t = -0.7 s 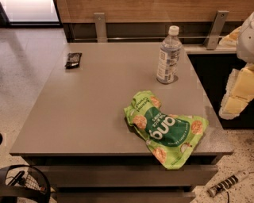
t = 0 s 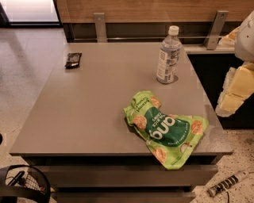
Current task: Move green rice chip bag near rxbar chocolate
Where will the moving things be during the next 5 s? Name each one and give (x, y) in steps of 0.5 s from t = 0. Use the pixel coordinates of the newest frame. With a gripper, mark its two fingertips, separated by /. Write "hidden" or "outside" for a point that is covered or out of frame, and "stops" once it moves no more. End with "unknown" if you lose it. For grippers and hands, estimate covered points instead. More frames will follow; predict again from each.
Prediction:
green rice chip bag: (164, 129) (164, 129) (164, 129) (164, 129) (164, 129) (164, 128) (162, 126) (162, 125) (161, 115) (158, 96) (151, 67)
robot gripper with yellow fingers: (223, 114)/(231, 79) (200, 114)/(210, 82) (176, 115)/(190, 85) (158, 130)/(173, 101) (148, 140)/(167, 110) (143, 141)/(163, 118) (148, 136)/(155, 126) (148, 134)/(154, 126) (147, 123)/(153, 116) (143, 104)/(150, 97) (137, 76)/(143, 69)

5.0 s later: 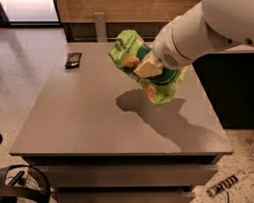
green rice chip bag: (151, 67) (141, 49) (130, 32) (120, 16) (114, 13) (110, 17) (106, 24) (103, 34) (101, 46) (101, 49) (101, 50)
robot gripper with yellow fingers: (137, 76)/(143, 69) (127, 57)/(133, 51) (117, 39)/(123, 33) (107, 23)/(112, 17) (100, 19)/(105, 14) (97, 23)/(102, 17) (94, 30)/(99, 25) (92, 40)/(97, 35) (91, 51)/(96, 46) (91, 54)/(95, 49) (91, 54)/(96, 49)

